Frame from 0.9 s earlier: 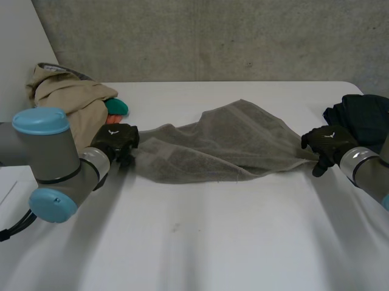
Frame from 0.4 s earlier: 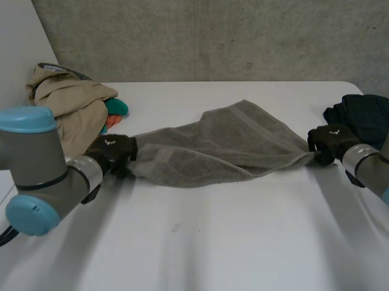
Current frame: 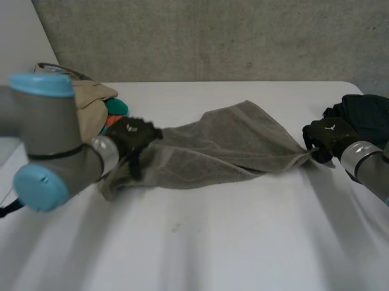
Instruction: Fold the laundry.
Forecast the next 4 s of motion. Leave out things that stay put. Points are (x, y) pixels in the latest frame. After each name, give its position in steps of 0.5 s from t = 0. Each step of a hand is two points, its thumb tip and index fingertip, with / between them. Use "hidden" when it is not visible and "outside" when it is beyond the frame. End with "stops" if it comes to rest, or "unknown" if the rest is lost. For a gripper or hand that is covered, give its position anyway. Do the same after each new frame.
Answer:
gray towel: (215, 150) (215, 150) (225, 117) (226, 96) (219, 109) (223, 138) (236, 164) (232, 170) (227, 176)
left gloved robot hand: (137, 178)/(162, 139) (159, 169)/(174, 144) (134, 94)/(145, 77) (134, 53)/(142, 38) (137, 97)/(143, 84) (133, 133)/(139, 122) (127, 130)/(133, 120) (117, 173)/(127, 160) (107, 215)/(121, 199)
right gloved robot hand: (315, 158)/(309, 150) (315, 161)/(308, 152) (347, 116)/(340, 103) (341, 65)/(337, 51) (317, 95)/(312, 82) (315, 131)/(307, 119) (333, 134)/(323, 124) (348, 164)/(334, 153) (363, 194)/(345, 183)

